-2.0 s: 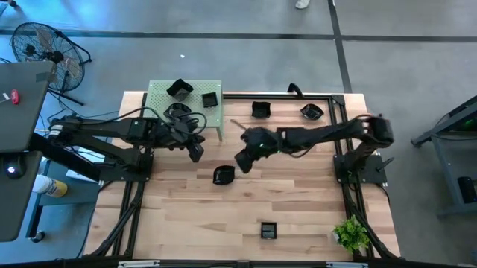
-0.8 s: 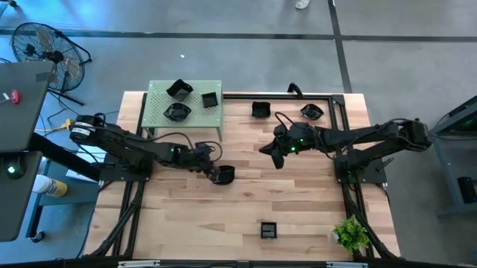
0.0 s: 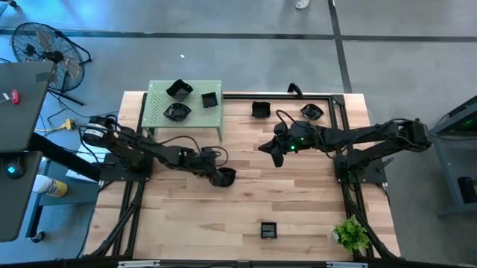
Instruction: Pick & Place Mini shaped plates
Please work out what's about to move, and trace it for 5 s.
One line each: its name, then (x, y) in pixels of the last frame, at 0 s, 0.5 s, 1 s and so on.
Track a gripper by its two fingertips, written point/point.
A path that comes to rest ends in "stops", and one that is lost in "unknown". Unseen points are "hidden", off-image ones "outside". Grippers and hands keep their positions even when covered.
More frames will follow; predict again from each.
black oval mini dish: (225, 176) (221, 166) (206, 141) (196, 130) (187, 121) (180, 113) (177, 110) stops
robot's left gripper: (218, 172)/(218, 172) (216, 159)/(216, 159) (202, 132)/(202, 132) (188, 117)/(189, 117) (182, 110)/(182, 110) (176, 105)/(176, 105) (170, 102)/(170, 102) (170, 100)/(170, 102) (168, 98)/(169, 101) (186, 106)/(186, 106) (203, 125)/(203, 125)

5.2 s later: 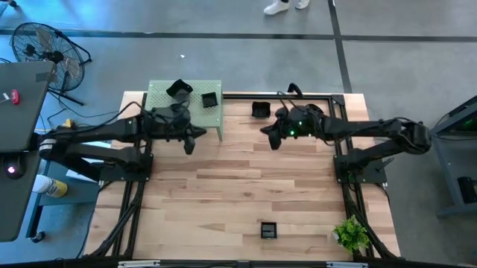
black flared square mini dish: (261, 109) (261, 109) (261, 109) (261, 109) (261, 110) (264, 111) (255, 140) (236, 163) (224, 175) stops
robot's left gripper: (207, 131)/(207, 131) (207, 132)/(207, 132) (207, 132)/(207, 132) (207, 132)/(207, 132) (207, 132)/(207, 132) (207, 132)/(207, 132) (206, 132)/(206, 132) (206, 132)/(206, 132) (205, 137)/(205, 137) (205, 138)/(205, 138) (207, 141)/(207, 141)
robot's right gripper: (260, 131)/(260, 130) (277, 113)/(277, 113) (271, 112)/(274, 112) (268, 108)/(271, 108) (267, 111)/(267, 111) (269, 110)/(269, 110) (264, 134)/(264, 134) (242, 163)/(242, 163) (228, 168)/(229, 168) (230, 167)/(232, 164) (240, 153)/(240, 153)

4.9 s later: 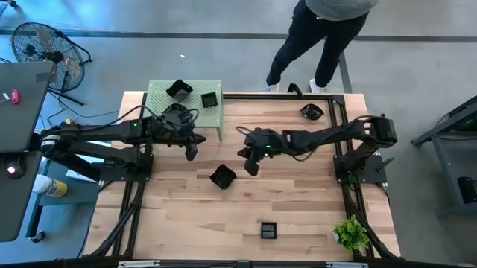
black flared square mini dish: (223, 176) (223, 176) (223, 176) (223, 176) (218, 164) (206, 134) (196, 112) (187, 103) (184, 96) (179, 91) (179, 91)
robot's left gripper: (206, 139)/(206, 139) (209, 151)/(210, 152) (213, 158)/(215, 161) (215, 170)/(218, 173) (219, 170)/(219, 170) (215, 144)/(215, 144) (183, 102)/(183, 102) (176, 96)/(176, 96) (175, 93)/(175, 93) (170, 88)/(170, 88) (170, 85)/(170, 85)
robot's right gripper: (237, 153)/(237, 153) (258, 149)/(258, 149) (261, 145)/(261, 144) stops

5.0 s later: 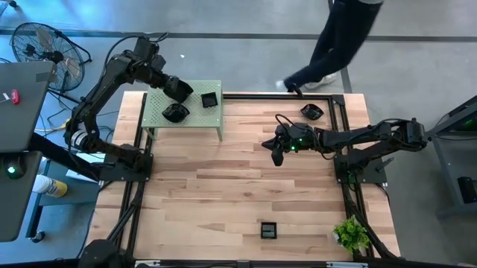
robot's left gripper: (170, 85)/(170, 85) (168, 84)/(172, 85) (169, 83)/(169, 83) (172, 85)/(172, 85) (171, 83)/(172, 83) (175, 86)/(179, 87) (180, 90)/(180, 90) (181, 92)/(181, 92) (182, 92)/(182, 92) (178, 85)/(178, 85) (183, 81)/(183, 81)
robot's right gripper: (261, 145)/(261, 145) (261, 145)/(261, 145) (261, 143)/(261, 142) (262, 140)/(262, 140) (262, 139)/(262, 139) (262, 139)/(262, 139) (262, 139)/(262, 139) (262, 139)/(262, 139) (262, 139)/(262, 139) (262, 139)/(262, 139) (269, 136)/(269, 136)

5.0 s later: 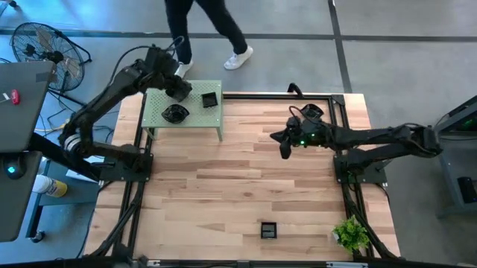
small black square mini dish: (269, 230) (269, 230) (269, 230) (269, 230) (268, 231) (259, 221) (238, 195) (233, 183) (227, 171) (225, 166) (225, 166)
robot's left gripper: (183, 81)/(183, 81) (208, 115)/(208, 115) (209, 138)/(209, 138) (208, 141)/(208, 141) (208, 143)/(208, 143) (208, 143)/(208, 143) (208, 143)/(208, 143) (208, 143)/(208, 143) (206, 144)/(206, 144) (209, 153)/(209, 153) (217, 163)/(217, 163)
robot's right gripper: (269, 136)/(269, 136) (282, 158)/(282, 157) (283, 214)/(283, 210) (270, 228)/(270, 222) (270, 225)/(270, 225) (263, 216)/(263, 216) (246, 193)/(246, 192) (232, 161)/(232, 161) (230, 166)/(231, 166) (233, 161)/(233, 161) (251, 153)/(251, 153)

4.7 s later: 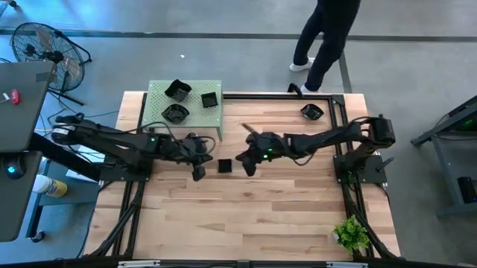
robot's left gripper: (212, 158)/(212, 158) (222, 166)/(223, 166) (225, 170)/(226, 174) (225, 169)/(225, 173) (225, 170)/(225, 171) (237, 164)/(237, 164) (233, 119)/(233, 119) (212, 98)/(212, 98) (211, 99)/(211, 99) (210, 98)/(211, 101) (222, 103)/(222, 104)
robot's right gripper: (235, 159)/(235, 159) (261, 150)/(261, 150) (268, 146)/(268, 146) (268, 145)/(268, 145) (268, 143)/(268, 143) stops

